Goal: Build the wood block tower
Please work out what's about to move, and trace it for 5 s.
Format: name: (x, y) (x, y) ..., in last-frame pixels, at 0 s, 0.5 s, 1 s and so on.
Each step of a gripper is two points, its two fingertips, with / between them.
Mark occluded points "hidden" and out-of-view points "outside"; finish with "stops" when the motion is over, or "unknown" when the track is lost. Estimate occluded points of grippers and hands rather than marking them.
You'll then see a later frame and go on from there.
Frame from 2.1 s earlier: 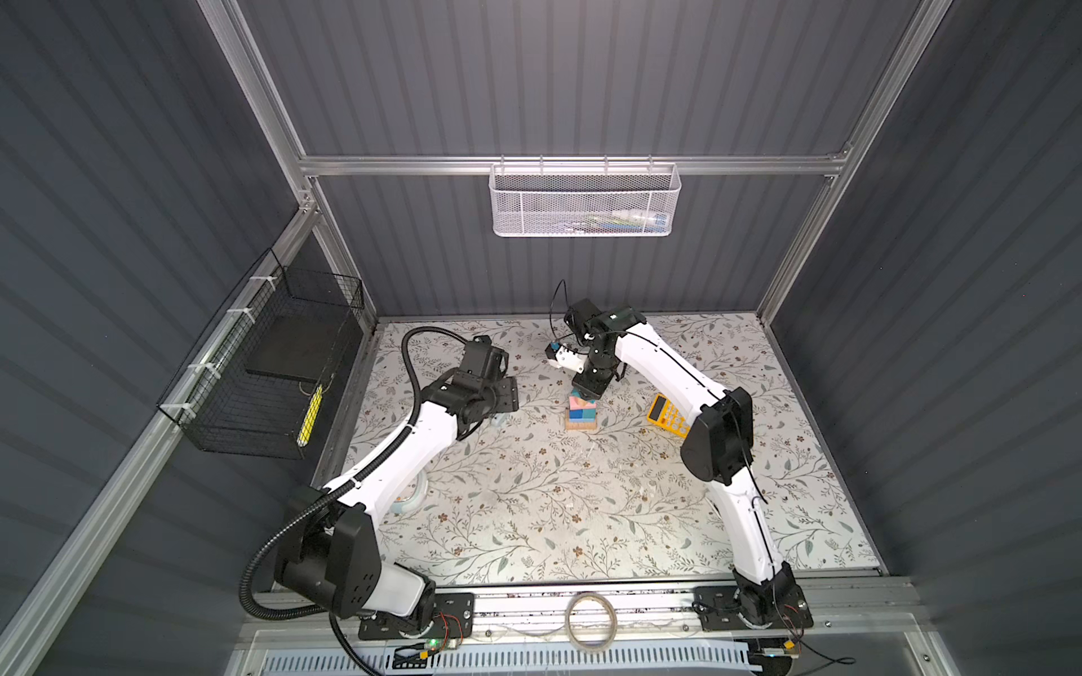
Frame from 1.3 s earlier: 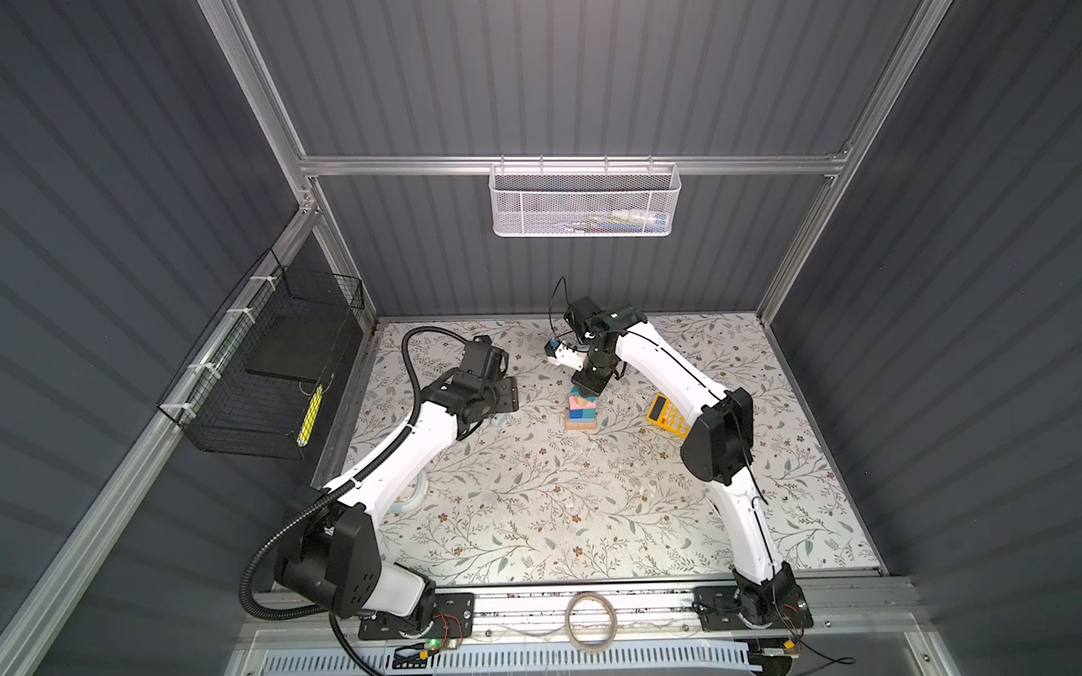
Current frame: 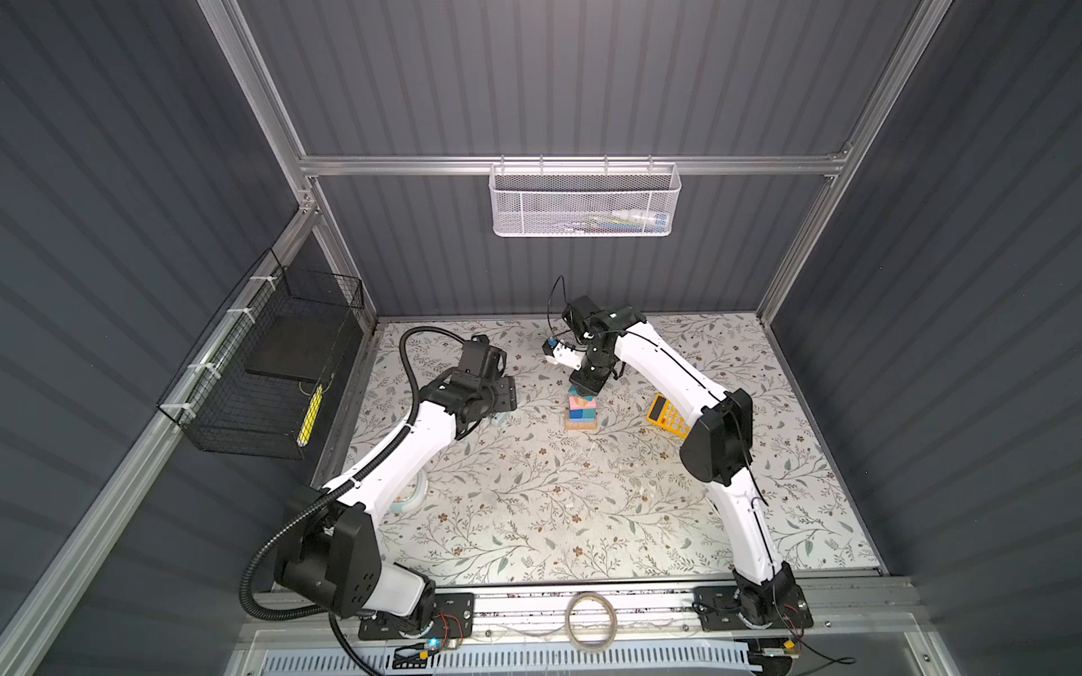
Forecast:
robot's right gripper: (579, 395)/(586, 384) (579, 396)/(586, 384) (578, 397)/(587, 382) (576, 397)/(589, 378) (580, 368)/(599, 343) (584, 377)/(609, 354) (584, 396)/(603, 390) (591, 417)/(592, 417) stops

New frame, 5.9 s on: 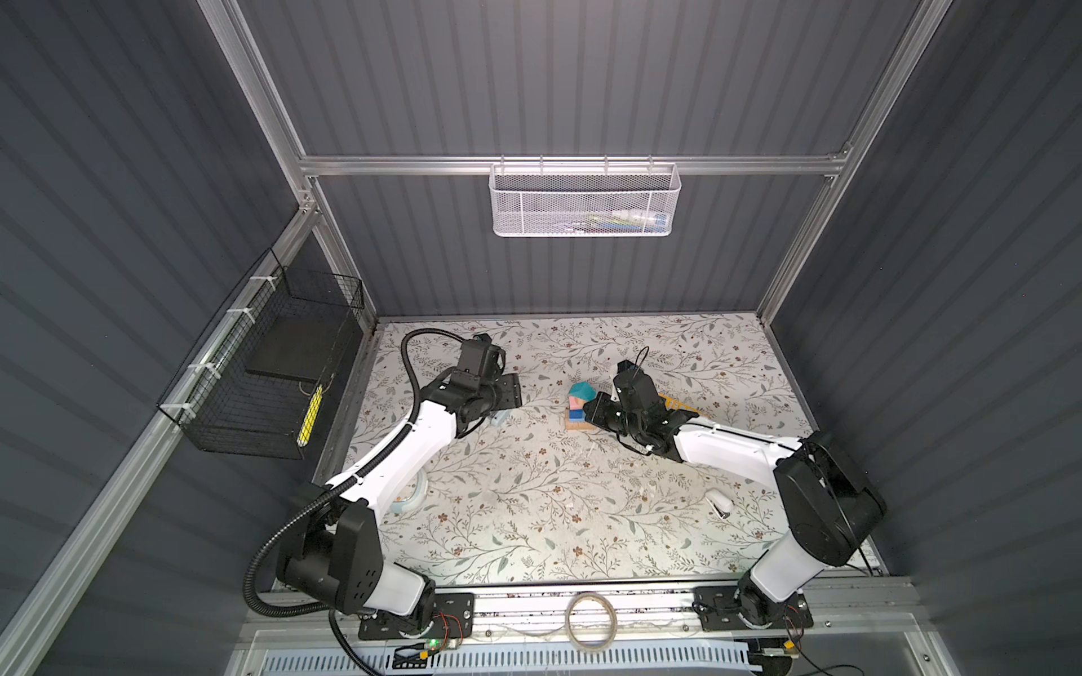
robot's left gripper: (489, 392)/(518, 388) (489, 392)/(518, 388) (488, 392)/(517, 388) (488, 393)/(516, 389) (487, 392)/(516, 388) (486, 392)/(515, 388) (486, 392)/(515, 388) (485, 392)/(514, 388) (483, 390)/(513, 386) (483, 391)/(512, 387) (460, 391)/(504, 387)
robot's right gripper: (583, 407)/(585, 407) (585, 405)/(586, 406) (586, 406)/(587, 406) (587, 405)/(588, 405) (588, 404)/(589, 404) (589, 403)/(590, 403) (591, 401)/(592, 402) (592, 400)/(593, 401) (598, 411)/(599, 412) (636, 400)/(645, 404) (698, 386)/(731, 397)

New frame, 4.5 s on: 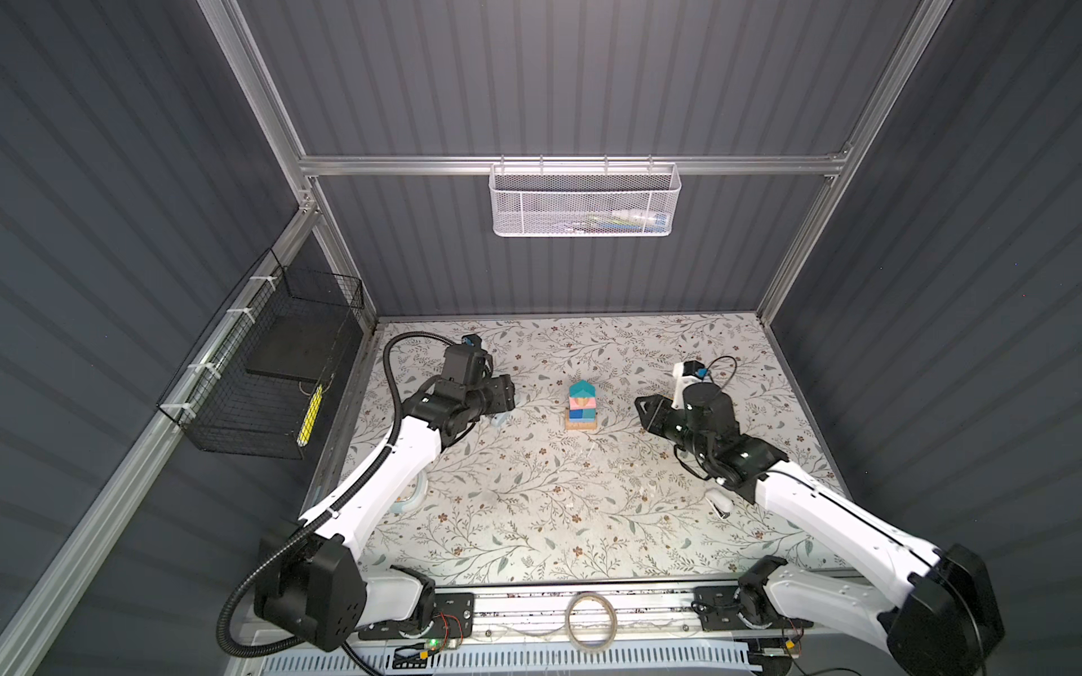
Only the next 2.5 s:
robot's left gripper: (483, 391)/(512, 387) (460, 391)/(504, 387) (409, 409)/(454, 404) (413, 425)/(454, 419) (415, 413)/(455, 408) (415, 416)/(456, 411)
robot's right gripper: (636, 400)/(645, 404) (698, 386)/(731, 397) (711, 406)/(751, 417) (704, 403)/(745, 411) (698, 404)/(739, 407) (701, 399)/(742, 402)

